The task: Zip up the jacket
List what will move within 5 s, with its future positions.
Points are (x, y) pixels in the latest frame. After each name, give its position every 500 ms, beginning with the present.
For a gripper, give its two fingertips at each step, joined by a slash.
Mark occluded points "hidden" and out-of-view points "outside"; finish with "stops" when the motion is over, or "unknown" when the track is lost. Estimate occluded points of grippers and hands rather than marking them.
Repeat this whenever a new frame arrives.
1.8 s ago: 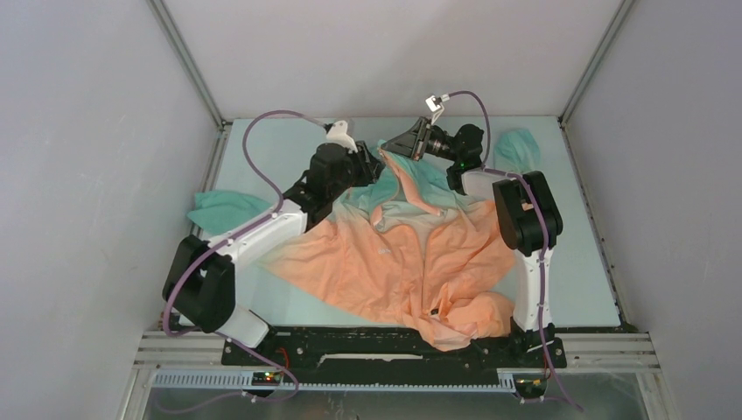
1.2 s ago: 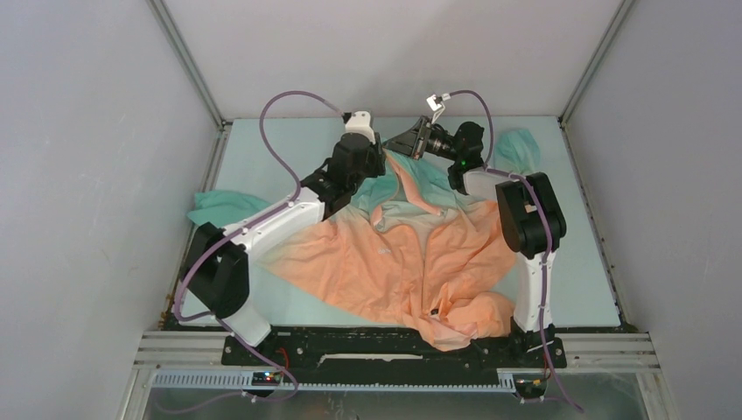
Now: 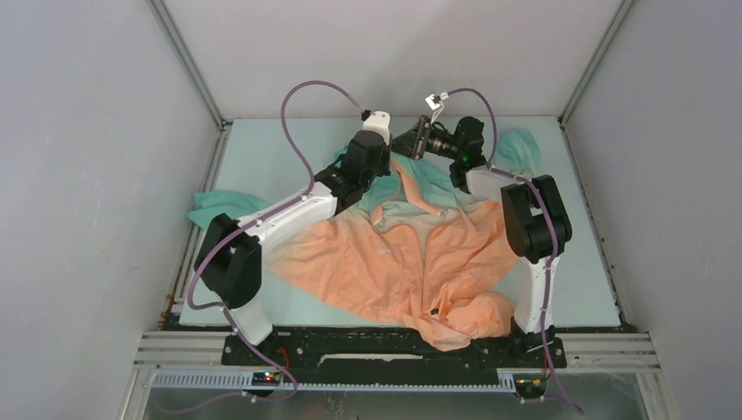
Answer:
teal and orange jacket: (392, 237) (392, 236) (392, 236) (392, 236) (392, 236) (393, 235) (400, 224) (410, 213) stops
robot's left gripper: (379, 153)/(387, 154) (377, 154)/(389, 157) (382, 153)/(386, 154) (386, 154)/(386, 154) (386, 168)/(386, 168) (399, 184)/(399, 184) (418, 232)/(418, 232) (428, 286)/(428, 286) (430, 307)/(432, 310) (389, 249)/(412, 268) (259, 171)/(279, 185)
robot's right gripper: (383, 145)/(384, 145) (383, 145)/(383, 145) (383, 144)/(383, 144) (384, 143)/(384, 143) (380, 148)/(380, 148) (381, 136)/(382, 136) (421, 65)/(421, 65) (473, 41)/(474, 41) (473, 62)/(476, 63) (486, 150)/(516, 161) (569, 230)/(609, 220)

